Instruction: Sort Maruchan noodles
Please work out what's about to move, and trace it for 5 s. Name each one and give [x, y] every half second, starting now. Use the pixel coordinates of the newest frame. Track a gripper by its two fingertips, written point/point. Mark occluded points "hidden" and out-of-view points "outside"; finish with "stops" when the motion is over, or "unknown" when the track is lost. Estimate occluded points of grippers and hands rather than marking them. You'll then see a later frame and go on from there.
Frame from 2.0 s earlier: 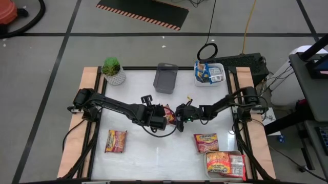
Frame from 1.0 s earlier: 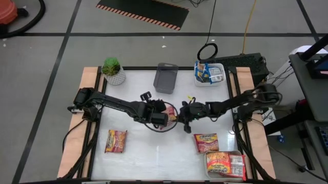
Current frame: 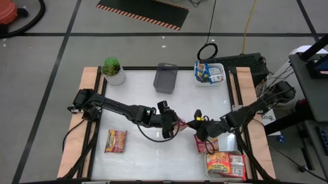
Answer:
red Maruchan noodle packet: [178, 125] [180, 126] [182, 123] [184, 121] [185, 119] [185, 117] [184, 110] [181, 101] [172, 78] [168, 66] [166, 68]
robot's left gripper: [175, 113]/[177, 122] [176, 117]/[177, 126] [174, 114]/[175, 122] [181, 115]/[181, 124] [181, 115]/[182, 120] [181, 114]/[181, 118] [180, 111]/[181, 115] [175, 97]/[176, 101] [165, 66]/[166, 70] [163, 65]/[164, 69] [161, 64]/[162, 68]
robot's right gripper: [187, 125]/[187, 124] [188, 123]/[188, 122] [189, 118]/[189, 118] [190, 117]/[190, 117] [190, 115]/[190, 115] [190, 115]/[190, 112] [192, 114]/[193, 109] [199, 112]/[201, 108] [199, 115]/[201, 111] [196, 116]/[198, 111] [195, 111]/[197, 107]

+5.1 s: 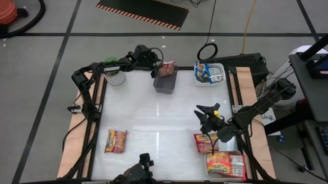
red Maruchan noodle packet: [166, 68] [168, 71] [168, 77] [168, 80] stops
robot's left gripper: [161, 62]/[162, 67] [156, 60]/[160, 68] [156, 76]/[160, 85] [159, 95]/[163, 106] [160, 114]/[160, 128] [159, 111]/[161, 124] [157, 121]/[158, 135] [157, 130]/[156, 145] stops
robot's right gripper: [195, 111]/[197, 106] [194, 109]/[196, 104] [195, 108]/[199, 103] [194, 113]/[198, 107] [191, 130]/[192, 125] [187, 143]/[188, 138] [189, 150]/[190, 146] [181, 156]/[182, 151] [183, 151]/[184, 147] [188, 144]/[189, 137] [191, 140]/[194, 132]

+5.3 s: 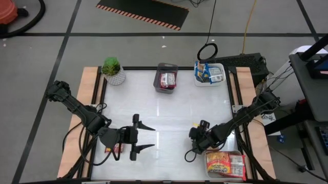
red Maruchan noodle packet: [208, 143] [208, 143] [208, 144] hidden [185, 129] [187, 125] [192, 119] [187, 122] [180, 122] [178, 118] [177, 114]
robot's left gripper: [156, 130]/[155, 144] [156, 130]/[155, 144] [156, 129]/[156, 144] [156, 129]/[156, 143] [156, 129]/[156, 143] [157, 128]/[157, 142] [169, 126]/[172, 138] [173, 127]/[179, 138] [172, 130]/[177, 140] [166, 123]/[173, 132] [171, 118]/[179, 127]
robot's right gripper: [193, 140]/[195, 132] [195, 139]/[197, 134] [197, 139]/[197, 139] [187, 138]/[187, 138] [181, 131]/[181, 131] [184, 121]/[184, 121] [192, 115]/[192, 115] [188, 116]/[188, 116] [182, 118]/[182, 118] [175, 114]/[175, 114] [175, 113]/[175, 113]

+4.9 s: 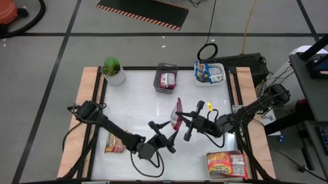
red Maruchan noodle packet: [177, 114] [177, 115] [177, 114] [177, 114] [177, 115] [177, 116] [177, 116] [177, 112] [177, 99] [177, 82] [169, 77]
robot's left gripper: [171, 121]/[178, 130] [172, 116]/[179, 124] [169, 112]/[177, 120] [171, 113]/[176, 119] [171, 115]/[175, 119] [172, 117]/[175, 121] [172, 116]/[175, 121] [171, 113]/[174, 119] [174, 97]/[175, 102] [173, 80]/[173, 86] [164, 70]/[164, 76]
robot's right gripper: [175, 113]/[175, 113] [175, 114]/[175, 114] [175, 117]/[175, 117] [177, 119]/[177, 119] [177, 120]/[177, 119] [185, 125]/[187, 120] [195, 136]/[196, 128] [200, 145]/[200, 138] [200, 145]/[200, 139] [199, 140]/[200, 134] [198, 130]/[200, 125]

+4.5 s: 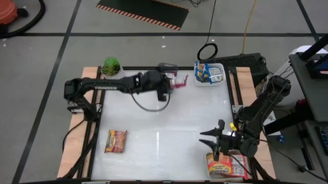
red Maruchan noodle packet: [177, 82] [169, 77] [168, 76] [168, 75] [168, 75] [167, 71] [166, 68] stops
robot's left gripper: [173, 80]/[173, 86] [164, 70]/[164, 76] [162, 69]/[163, 74] [163, 71]/[163, 76] [161, 67]/[162, 73] [157, 56]/[161, 64] [152, 71]/[156, 79] [147, 96]/[152, 104] [147, 116]/[151, 125] [145, 142]/[148, 152] [134, 162]/[135, 174]
robot's right gripper: [199, 140]/[200, 134] [198, 130]/[200, 125] [197, 125]/[199, 121] [200, 129]/[203, 123] [201, 129]/[203, 124] [201, 129]/[203, 124] [202, 125]/[205, 120] [203, 124]/[206, 119] [204, 139]/[204, 133] [195, 165]/[195, 158] outside/[189, 176]

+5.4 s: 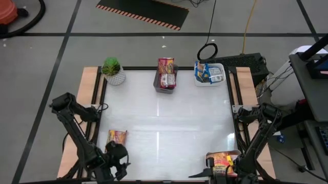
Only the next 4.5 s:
robot's left gripper: [127, 154]/[131, 163] [111, 142]/[120, 147] [106, 144]/[115, 148] [120, 153]/[125, 161] [124, 144]/[129, 152] [128, 144]/[132, 153] [130, 139]/[133, 148] [130, 135]/[132, 145] [131, 131]/[132, 141] [127, 134]/[129, 143]
robot's right gripper: outside/[189, 177] outside/[189, 179] outside/[189, 182] outside/[188, 182] outside outside outside outside/[184, 179] [174, 173]/[175, 165] [173, 171]/[174, 164]

